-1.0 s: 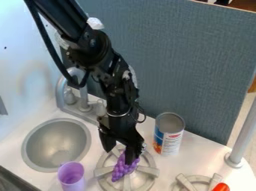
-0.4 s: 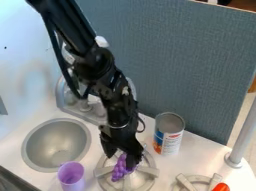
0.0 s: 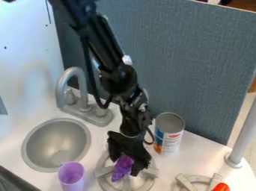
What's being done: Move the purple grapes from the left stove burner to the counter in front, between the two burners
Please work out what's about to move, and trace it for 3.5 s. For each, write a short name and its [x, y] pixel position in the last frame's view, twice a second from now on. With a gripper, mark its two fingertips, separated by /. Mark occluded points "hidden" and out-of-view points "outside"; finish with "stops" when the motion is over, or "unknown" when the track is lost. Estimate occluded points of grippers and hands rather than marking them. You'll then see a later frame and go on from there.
purple toy grapes: [124, 167] [121, 167] [120, 160] [143, 186] hidden hidden hidden [153, 189]
black robot gripper: [114, 161]/[134, 176] [112, 163]/[131, 176] [112, 157]/[130, 169] [134, 184]/[152, 187] outside outside outside [186, 181]/[214, 190]

